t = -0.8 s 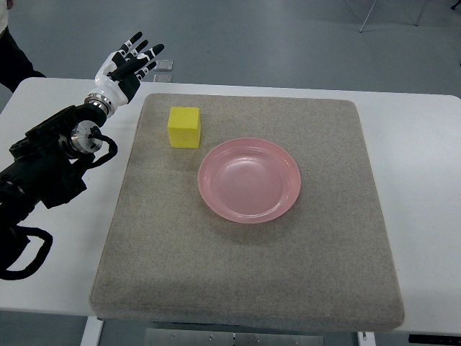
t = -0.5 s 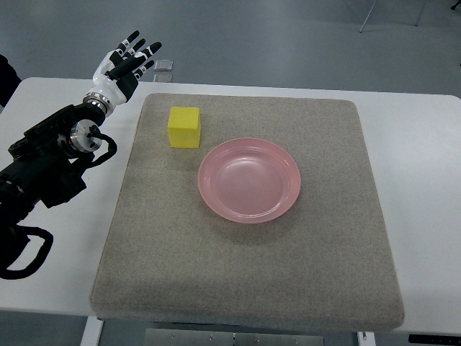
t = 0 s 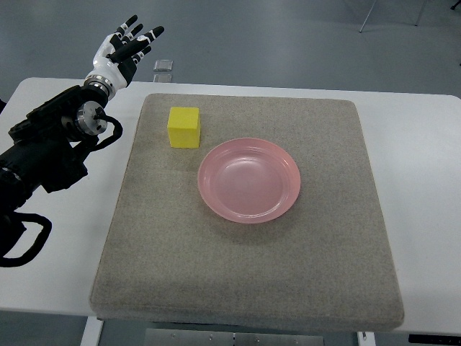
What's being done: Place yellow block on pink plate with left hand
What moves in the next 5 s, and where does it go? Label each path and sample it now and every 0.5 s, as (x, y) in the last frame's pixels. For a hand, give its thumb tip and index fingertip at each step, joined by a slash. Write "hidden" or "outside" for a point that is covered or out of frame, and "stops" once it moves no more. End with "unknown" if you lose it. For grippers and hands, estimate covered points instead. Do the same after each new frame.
yellow block: (184, 128) (184, 128) (184, 128) (184, 128) (184, 128) (184, 128) (184, 129) (185, 123) (186, 110) (221, 125) (242, 154)
left robot hand: (163, 28)/(136, 16) (184, 44)/(159, 17) (196, 75)/(186, 35) (194, 107)/(204, 60) (183, 124)/(204, 81) (175, 138)/(202, 99) (177, 140)/(197, 106) (179, 136)/(193, 103) (182, 123)/(191, 89) (215, 138)/(230, 102) (234, 166)/(255, 133)

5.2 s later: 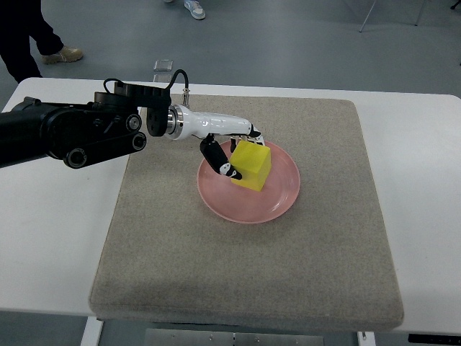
left robot hand: (241, 177)/(264, 145) (238, 181)/(264, 151) (232, 181)/(261, 149) (219, 161)/(250, 120) (202, 129)/(220, 86) (182, 90)/(177, 49) (164, 55)/(140, 20) (160, 46)/(133, 25) (159, 43)/(137, 32) (146, 28)/(123, 22) (148, 28)/(124, 23)

